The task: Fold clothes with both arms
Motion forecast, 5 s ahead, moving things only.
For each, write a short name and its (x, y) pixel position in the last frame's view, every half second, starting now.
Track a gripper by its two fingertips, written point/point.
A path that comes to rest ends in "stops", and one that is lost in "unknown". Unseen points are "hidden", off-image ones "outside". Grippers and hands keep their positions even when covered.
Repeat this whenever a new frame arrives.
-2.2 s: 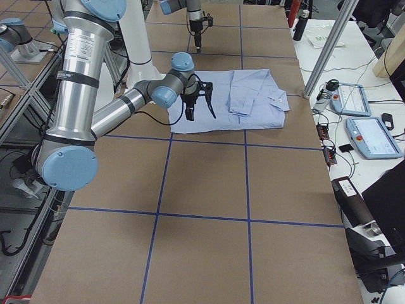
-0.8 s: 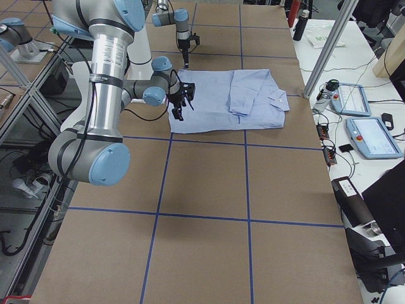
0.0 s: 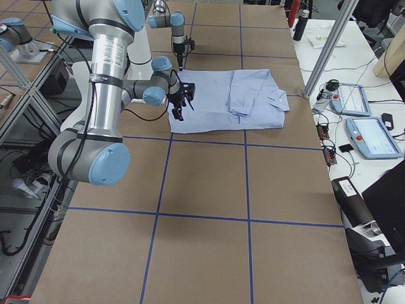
robot's right gripper: (185, 107)/(182, 120) (185, 107)/(182, 120) (185, 107)/(182, 120) (185, 107)/(182, 120) (185, 107)/(182, 120) (184, 107)/(182, 120) (182, 108)/(179, 121) (180, 114)/(177, 128) (177, 122)/(174, 134) (177, 125)/(174, 135) (177, 127)/(175, 135)

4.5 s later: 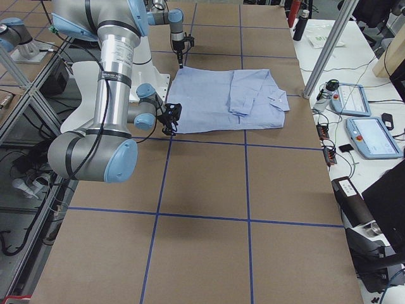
light blue shirt: (225, 101) (225, 101) (225, 101) (225, 101) (225, 101) (225, 100) (221, 95) (216, 90) (217, 92) (225, 94) (231, 95)
robot's left gripper: (181, 69)/(181, 69) (181, 69)/(181, 69) (181, 69)/(181, 69) (181, 69)/(181, 69) (181, 69)/(181, 69) (181, 68)/(181, 69) (179, 62)/(179, 63) (170, 41)/(170, 41) (184, 43)/(184, 43) (213, 40)/(213, 40) (227, 38)/(227, 38)
robot's right gripper: (177, 125)/(174, 135) (177, 127)/(175, 135) (177, 127)/(175, 134) (176, 127)/(175, 133) (176, 128)/(175, 132) (176, 128)/(176, 128) (174, 116)/(174, 116) (165, 92)/(165, 92) (178, 89)/(178, 89) (213, 87)/(213, 87) (236, 91)/(236, 91)

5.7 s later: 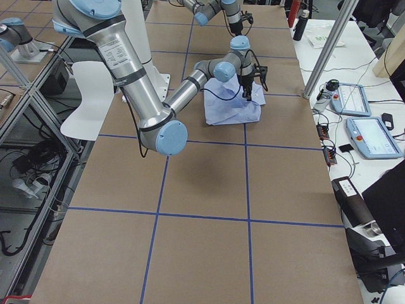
light blue shirt: (233, 96) (234, 94) (234, 95) (234, 96) (234, 96) (234, 96) (234, 96) (233, 95) (232, 94) (237, 91) (243, 88)
robot's left gripper: (242, 50)/(242, 50) (245, 56)/(245, 56) (241, 52)/(241, 56) (231, 50)/(230, 56) (219, 59)/(217, 63) (212, 64)/(211, 68) (209, 67)/(208, 70) (208, 68)/(206, 71) (207, 69)/(207, 69) (216, 62)/(216, 62) (245, 58)/(245, 58)
robot's right gripper: (249, 101)/(249, 101) (253, 110)/(253, 110) (253, 104)/(252, 110) (251, 97)/(249, 110) stops

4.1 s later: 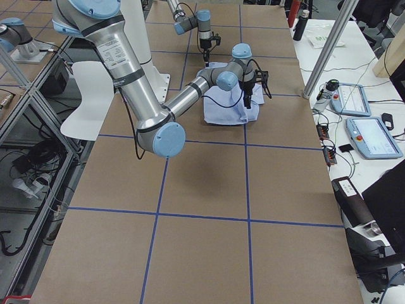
light blue shirt: (232, 94) (238, 91) (244, 88) (249, 85) (248, 84) (248, 84) (248, 84) (248, 84) (246, 85) (242, 86) (239, 87)
robot's left gripper: (207, 68)/(207, 68) (219, 60)/(219, 61) (250, 58)/(250, 58) (270, 60)/(270, 60) (262, 52)/(261, 56) (255, 44)/(253, 49) stops
robot's right gripper: (250, 96)/(249, 108) (250, 96)/(249, 108) (250, 96)/(248, 108) (249, 96)/(248, 108) (244, 93)/(242, 105) (234, 91)/(228, 102) (226, 94)/(218, 103) (219, 97)/(212, 104) (217, 100)/(214, 103) (210, 97)/(210, 97) (197, 94)/(197, 94)

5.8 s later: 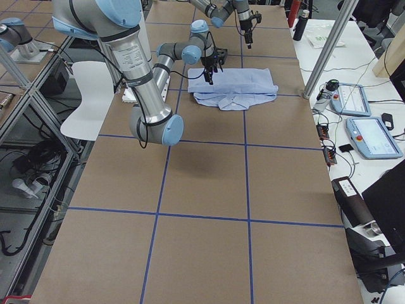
robot's left gripper: (251, 44)/(250, 49) (246, 43)/(244, 48) (242, 38)/(238, 43) stops
robot's right gripper: (214, 75)/(209, 86) (223, 69)/(221, 81) (229, 70)/(229, 78) (230, 71)/(233, 76) (224, 78)/(231, 80) (222, 83)/(229, 83) (220, 84)/(227, 84) (222, 88)/(229, 88) (226, 104)/(236, 103) (224, 110)/(235, 111) (229, 93)/(237, 97)

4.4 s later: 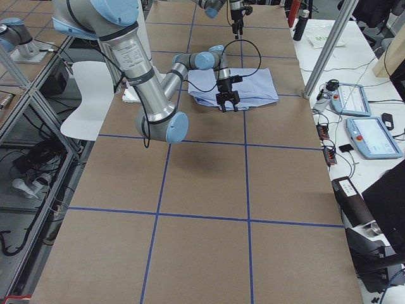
robot's right gripper: (225, 112)/(236, 112) (226, 98)/(235, 101) (237, 86)/(243, 90) (245, 87)/(250, 91) (246, 92)/(252, 95) (245, 95)/(252, 97) (245, 97)/(253, 98) (249, 93)/(255, 95) (249, 97)/(254, 100) (245, 99)/(252, 100) (244, 108)/(253, 109)

